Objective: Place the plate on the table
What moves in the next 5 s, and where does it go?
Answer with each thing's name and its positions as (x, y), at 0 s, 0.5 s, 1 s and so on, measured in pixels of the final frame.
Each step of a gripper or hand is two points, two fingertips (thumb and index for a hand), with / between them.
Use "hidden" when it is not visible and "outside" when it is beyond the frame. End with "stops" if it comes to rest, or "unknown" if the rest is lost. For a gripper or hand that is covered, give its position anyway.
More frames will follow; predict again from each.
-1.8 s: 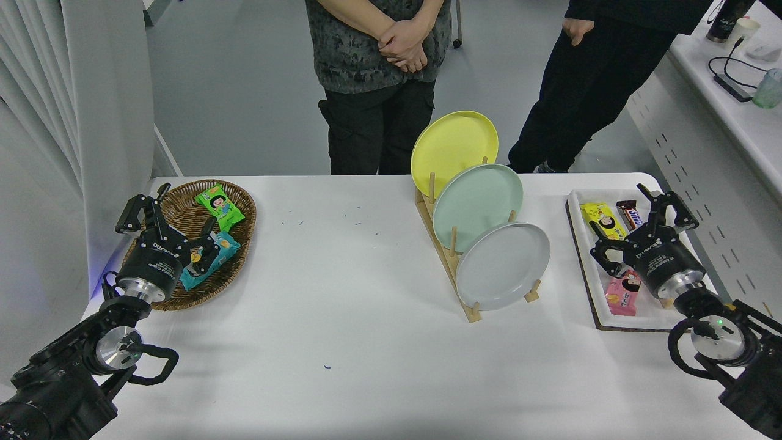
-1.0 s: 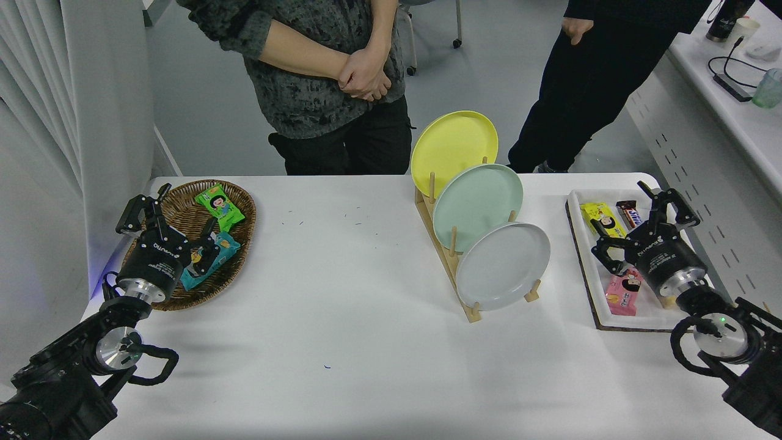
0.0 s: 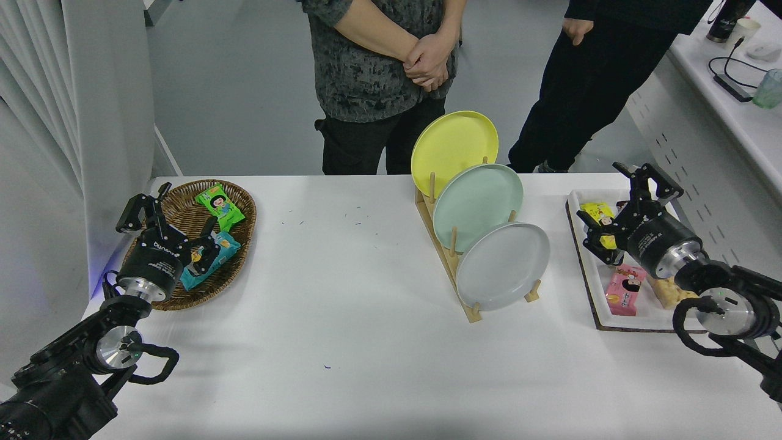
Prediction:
grey plate: (502, 266) (502, 266) (502, 266) (502, 266) (502, 266) (502, 266) (502, 266) (502, 266) (502, 266) (498, 263) (499, 246)
left clasped hand of person in patterned shirt: (435, 61)/(447, 79) (436, 61)/(448, 79) (431, 62)/(445, 80) (427, 60)/(441, 79) (420, 60)/(434, 79) (384, 73)/(397, 92) (364, 79)/(377, 98) (361, 75)/(374, 94) (362, 72)/(374, 90) (369, 75)/(385, 90) (374, 74)/(389, 91)
right clasped hand of person in patterned shirt: (406, 64)/(409, 75) (406, 64)/(409, 76) (400, 66)/(402, 77) (395, 65)/(399, 75) (387, 67)/(392, 77) (347, 80)/(351, 90) (326, 86)/(331, 96) (327, 82)/(332, 93) (329, 80)/(335, 91) (333, 82)/(339, 92) (340, 81)/(344, 90)
robot's right gripper: (615, 162)/(581, 206) (597, 174)/(569, 221) (571, 190)/(549, 235) (542, 194)/(524, 237) (525, 200)/(511, 233) (518, 203)/(508, 227) (516, 207)/(509, 225) (514, 210)/(508, 223) (512, 211)/(509, 218) (510, 209)/(508, 215) (516, 200)/(516, 200)

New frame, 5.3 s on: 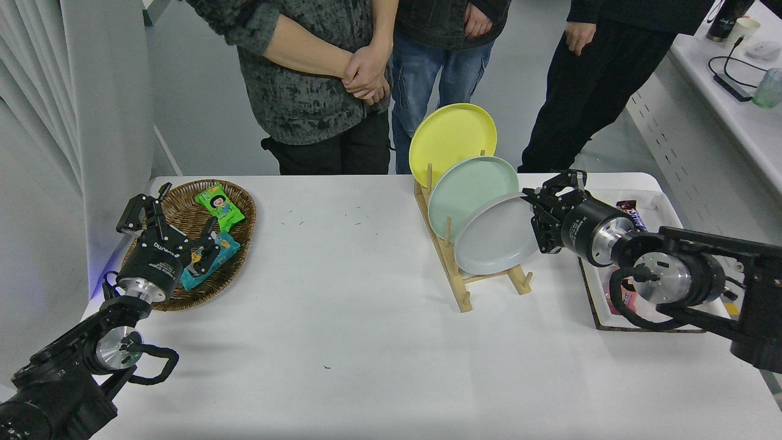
grey plate: (501, 233) (501, 214) (521, 186) (557, 204) (562, 229) (536, 262) (495, 302) (454, 334) (453, 367) (472, 391) (482, 393)
hand of person in jeans: (467, 16)/(467, 34) (467, 16)/(467, 34) (466, 12)/(466, 31) (457, 24)/(454, 39) (483, 30)/(483, 45) (505, 51)/(502, 64) (512, 49)/(510, 64) (508, 44)/(506, 61) stops
robot's right gripper: (526, 188)/(526, 188) (528, 162)/(528, 162) (550, 132)/(550, 132) (590, 142)/(590, 142) (610, 183)/(610, 183) (586, 232)/(586, 232) (541, 285)/(541, 285) (493, 319)/(493, 319) (503, 353)/(503, 353) (518, 383)/(518, 383) (553, 367)/(518, 382)

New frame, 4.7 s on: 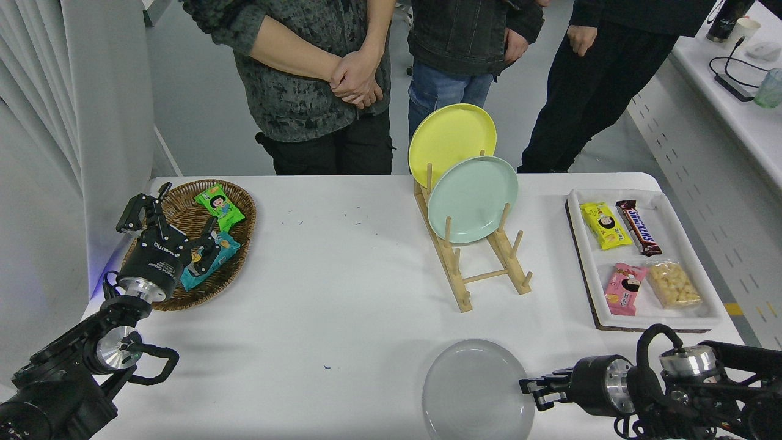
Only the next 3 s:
robot's right gripper: (525, 387)/(525, 387) (554, 357)/(517, 373) (545, 271)/(509, 297) (534, 166)/(509, 214) (530, 103)/(506, 156) (576, 127)/(536, 170) (606, 190)/(562, 221)

